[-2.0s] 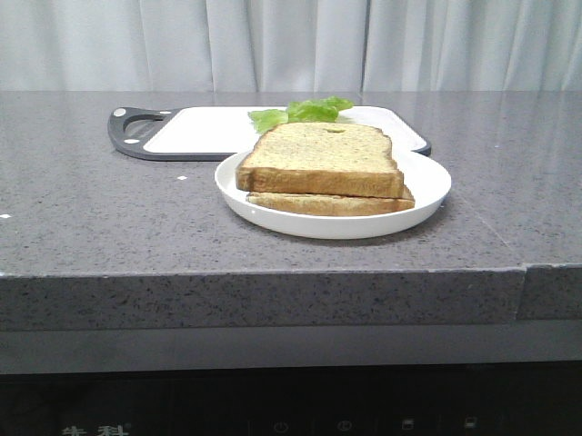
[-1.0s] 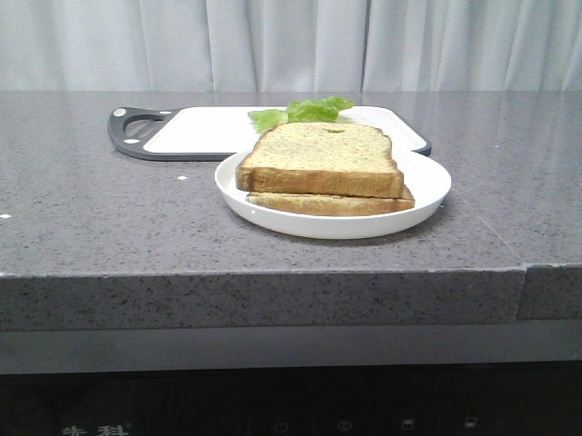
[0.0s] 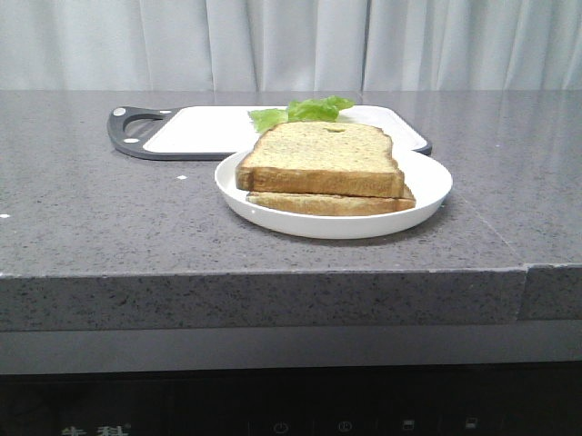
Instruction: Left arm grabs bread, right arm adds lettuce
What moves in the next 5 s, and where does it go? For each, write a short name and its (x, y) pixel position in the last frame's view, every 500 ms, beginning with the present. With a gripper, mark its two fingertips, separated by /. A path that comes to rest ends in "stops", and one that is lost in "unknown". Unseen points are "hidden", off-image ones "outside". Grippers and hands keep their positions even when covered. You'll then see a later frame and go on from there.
toasted bread slice: (320, 159) (320, 159) (320, 159) (320, 159) (321, 159) (326, 158) (320, 140) (238, 59) (107, 7) (44, 3) (44, 5)
left gripper: outside outside outside (158, 98)/(238, 90) (238, 151)/(304, 150) (267, 152)/(294, 149) (275, 117)/(289, 113) outside outside outside outside
right gripper: outside outside outside outside outside outside outside outside outside (417, 59)/(461, 39) (318, 100)/(358, 81)

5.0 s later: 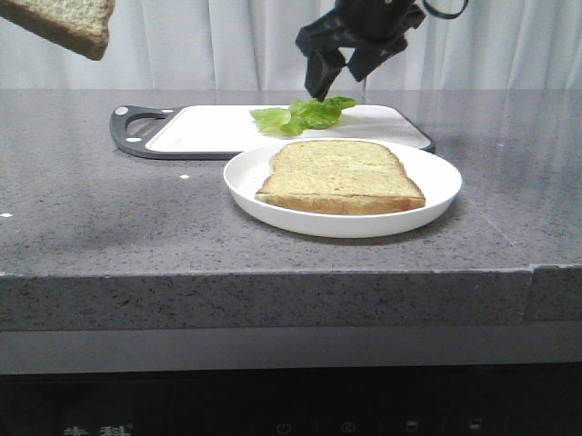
toasted bread slice: (44, 5) (44, 6) (44, 6) (44, 7) (44, 7) (45, 7) (45, 7) (55, 6) (292, 16) (353, 82) (349, 123)
green lettuce leaf: (301, 116) (297, 118) (301, 114) (314, 127) (327, 139) (340, 151) (345, 152) (346, 152) (346, 152) (345, 156) (344, 164)
left gripper: outside outside outside outside outside outside outside outside outside (283, 62)/(305, 43) (261, 110)/(303, 82)
right gripper: (318, 100)/(358, 80) (317, 122)/(325, 124) (327, 111)/(336, 115) (344, 124)/(353, 129) (361, 137)/(371, 143) (378, 150)/(389, 158) (380, 76)/(436, 62) outside outside outside outside

